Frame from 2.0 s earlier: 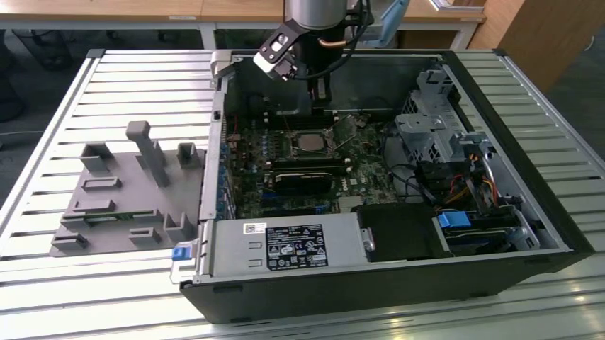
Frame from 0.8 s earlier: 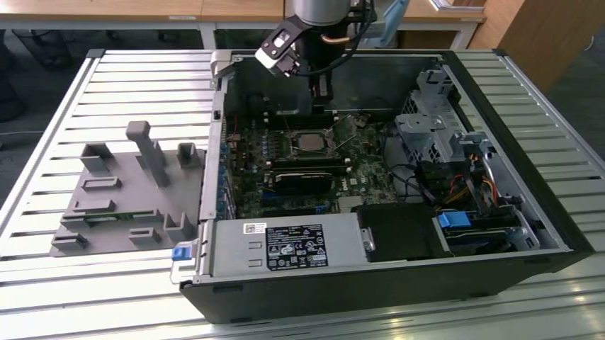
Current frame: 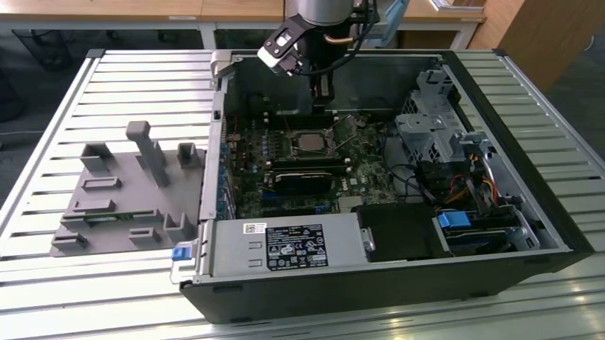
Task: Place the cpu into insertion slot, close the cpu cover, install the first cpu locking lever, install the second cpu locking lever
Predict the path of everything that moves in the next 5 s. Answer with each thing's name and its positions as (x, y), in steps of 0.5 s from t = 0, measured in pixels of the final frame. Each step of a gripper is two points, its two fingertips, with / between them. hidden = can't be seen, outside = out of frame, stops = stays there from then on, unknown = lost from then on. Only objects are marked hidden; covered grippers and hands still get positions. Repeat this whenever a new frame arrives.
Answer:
gripper: (317, 120)/(317, 120) (317, 120)/(317, 120) (319, 120)/(319, 120) (321, 120)/(321, 120) (323, 120)/(323, 120) (325, 120)/(325, 119) (327, 120)/(327, 119) (329, 120)/(329, 119) (332, 119)/(332, 119) stops

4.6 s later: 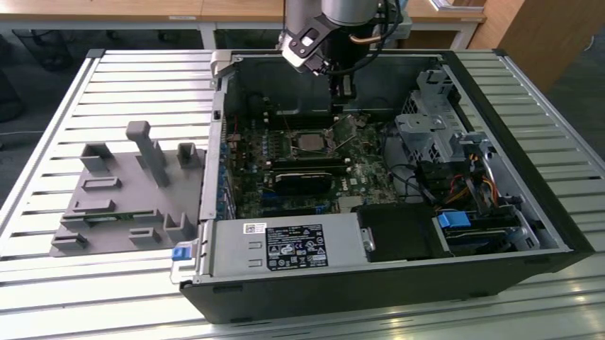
gripper: (334, 119)/(334, 119) (337, 119)/(337, 119) (339, 119)/(339, 119) (341, 119)/(341, 119) (343, 119)/(343, 119) (345, 119)/(345, 119) (347, 119)/(347, 119) (348, 119)/(348, 119) (350, 119)/(350, 118) stops

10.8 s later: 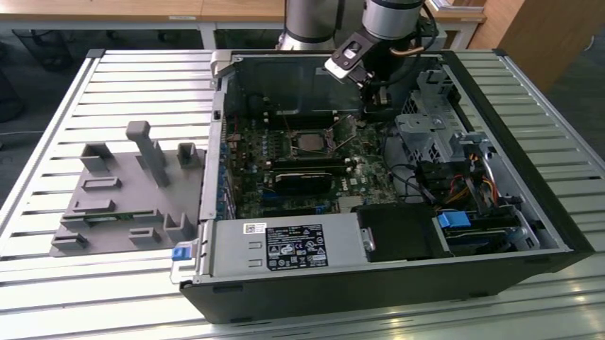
gripper: (363, 125)/(363, 125) (363, 126)/(363, 126) (363, 127)/(363, 127) (363, 128)/(363, 127) (363, 128)/(363, 128) (363, 129)/(363, 129) (363, 130)/(363, 130) (363, 131)/(363, 131) (362, 131)/(362, 131) (357, 132)/(357, 131) (351, 132)/(351, 132)

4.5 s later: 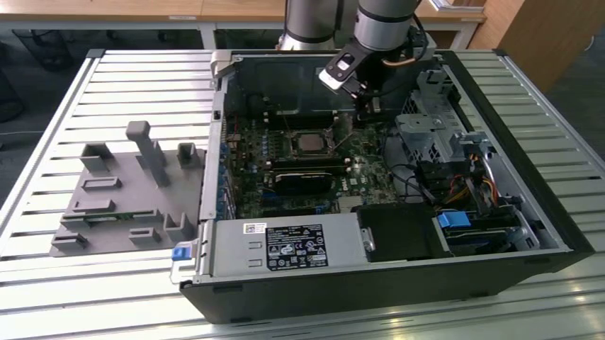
metal CPU socket cover: (342, 130) (337, 129) (333, 127) (331, 127) (328, 127) (325, 128) (322, 130) (319, 132) (317, 134) (314, 136) (312, 139)
gripper: (357, 132)/(357, 131) (351, 132)/(351, 132) (343, 132)/(343, 132) (339, 133)/(339, 132) (336, 133)/(336, 133) (335, 135)/(335, 135) (330, 137)/(330, 137) (325, 137)/(325, 137) (322, 139)/(322, 139) (315, 140)/(315, 140) (309, 141)/(309, 141)

